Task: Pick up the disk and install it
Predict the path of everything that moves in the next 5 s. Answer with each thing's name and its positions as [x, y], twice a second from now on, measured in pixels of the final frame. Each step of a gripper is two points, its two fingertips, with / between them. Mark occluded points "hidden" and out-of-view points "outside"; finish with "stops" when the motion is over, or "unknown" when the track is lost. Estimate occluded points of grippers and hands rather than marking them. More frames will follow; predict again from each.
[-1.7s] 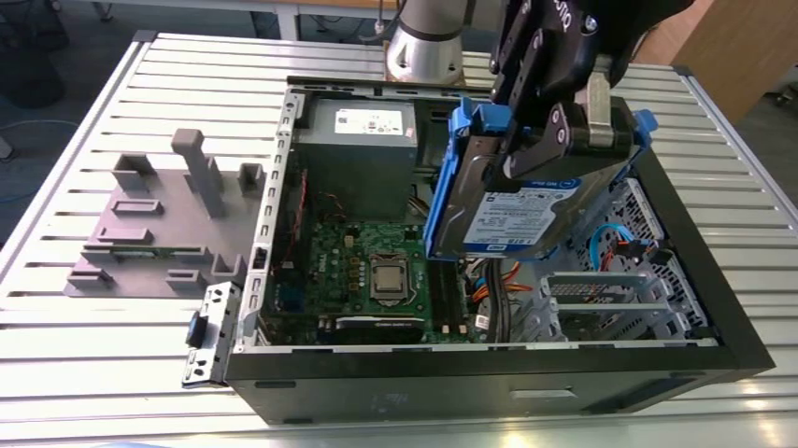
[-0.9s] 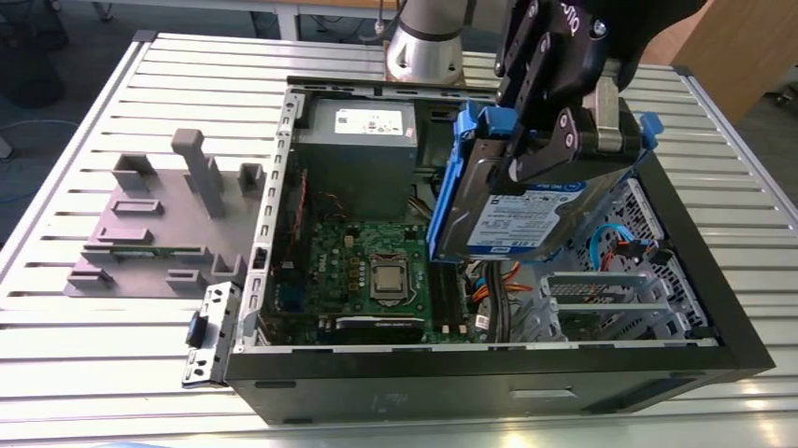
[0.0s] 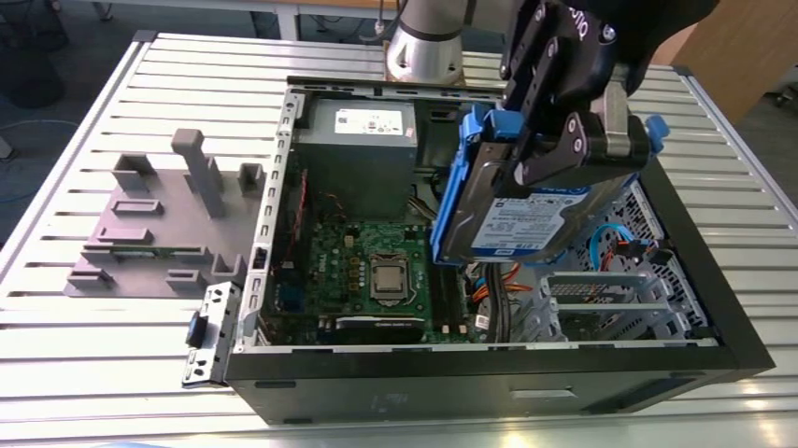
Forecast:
hard disk in blue caddy: [537, 190] [541, 192] [545, 194] [548, 196] [551, 197] [554, 198] [556, 199] [559, 200] [562, 201] stops
black Robotiq gripper: [510, 190]/[507, 172] [514, 192]/[512, 174] [518, 194]/[515, 175] [521, 196]/[518, 177] [524, 197]/[521, 179] [526, 199]/[524, 180] [529, 200]/[527, 181] [532, 201]/[529, 182] [534, 202]/[532, 183] [537, 203]/[535, 184] [540, 205]/[538, 186]

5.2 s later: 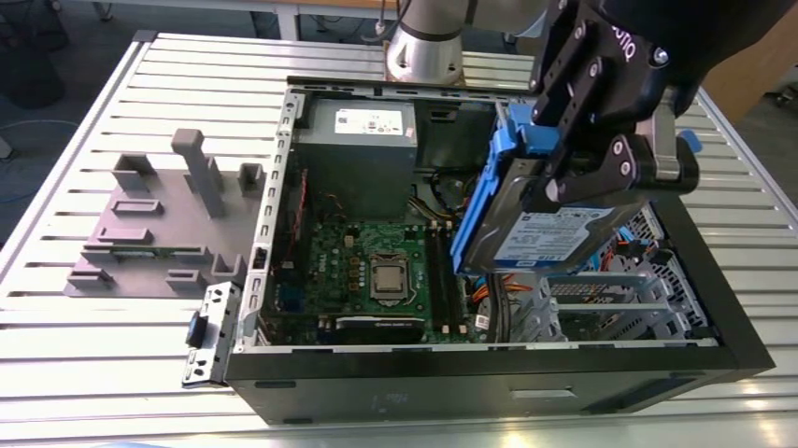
hard disk in blue caddy: [567, 203] [570, 204] [572, 206] [574, 206] [577, 207] [580, 208] [584, 209] [586, 210] [588, 210] stops
black Robotiq gripper: [541, 205]/[539, 187] [543, 206]/[541, 187] [546, 207]/[543, 189] [548, 209]/[546, 190] [551, 210]/[549, 191] [554, 211]/[552, 192] [557, 212]/[555, 194] [560, 213]/[557, 195] [562, 214]/[560, 195] stops

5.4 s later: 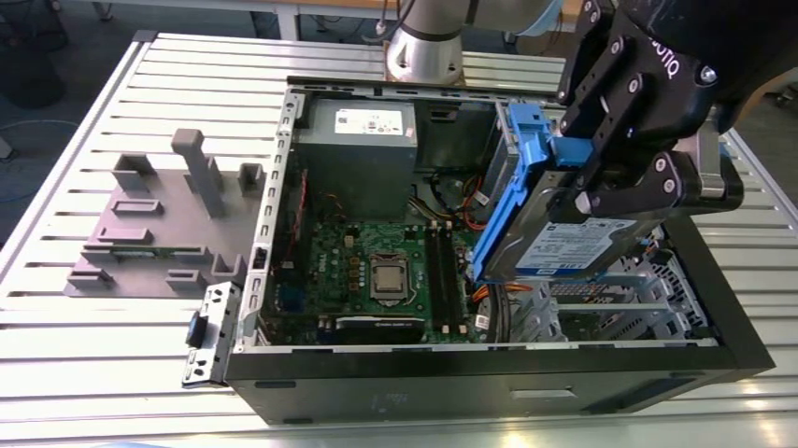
hard disk in blue caddy: [595, 213] [597, 213] [598, 213] [600, 214] [602, 214] [604, 214] [605, 215] [607, 215] [610, 216] [614, 217] [617, 218]
black Robotiq gripper: [569, 217]/[566, 198] [570, 217]/[568, 198] [572, 218]/[570, 199] [574, 218]/[571, 200] [576, 219]/[573, 200] [577, 220]/[575, 201] [579, 221]/[577, 202] [581, 221]/[579, 203] [584, 223]/[582, 204] [588, 223]/[585, 204] [592, 224]/[590, 205]

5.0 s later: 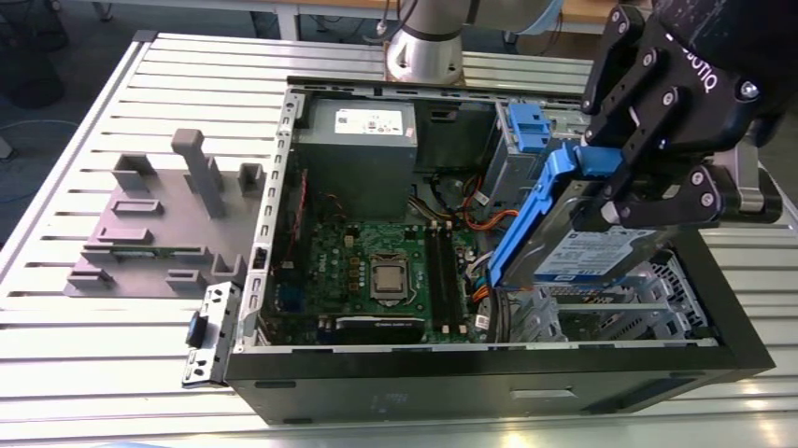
hard disk in blue caddy: [617, 218] [622, 219] [626, 219] [629, 220] [632, 220] [636, 221] [638, 222] [640, 223] [643, 223] stops
black Robotiq gripper: [592, 224]/[590, 205] [597, 225]/[594, 206] [602, 226]/[599, 207] [605, 227]/[603, 208] [608, 227]/[605, 208] [612, 227]/[609, 209] [615, 228]/[613, 209] [618, 229]/[615, 210] [621, 230]/[618, 211] stops

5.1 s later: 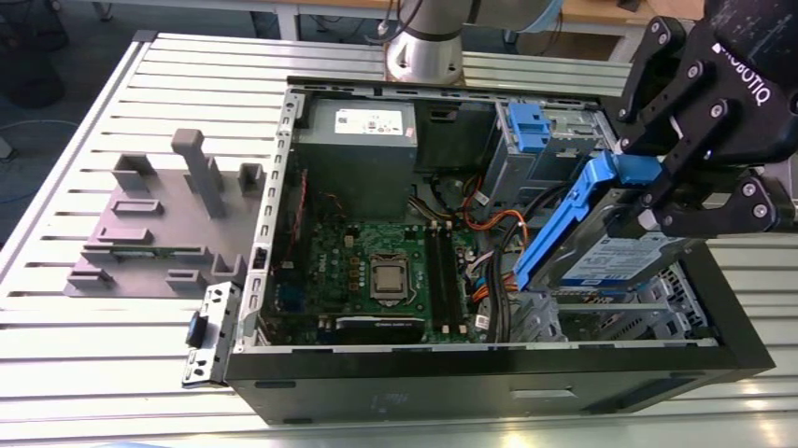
hard disk in blue caddy: [648, 224] [650, 224] [652, 225] [654, 225] [656, 225] [658, 226] [660, 226] [663, 227] [665, 228] stops
black Robotiq gripper: [627, 231]/[625, 213] [629, 232]/[627, 213] [632, 232]/[629, 213] [634, 232]/[631, 214] [636, 233]/[633, 214] [638, 233]/[636, 215] [640, 234]/[638, 215] [643, 235]/[641, 216] [646, 235]/[644, 217] stops

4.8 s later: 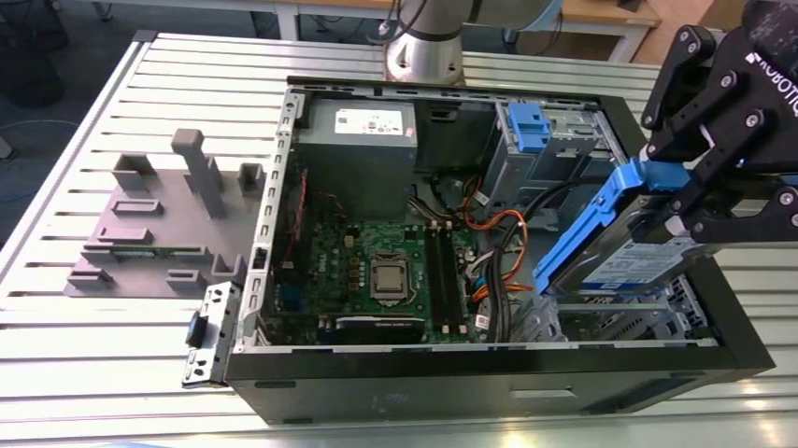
black Robotiq gripper: [651, 236]/[648, 218] [654, 237]/[652, 219] [658, 238]/[656, 220] [662, 239]/[659, 221] [665, 240]/[663, 221] [667, 241]/[665, 222] [668, 242]/[666, 223] [668, 243]/[666, 224] [667, 244]/[665, 226] stops

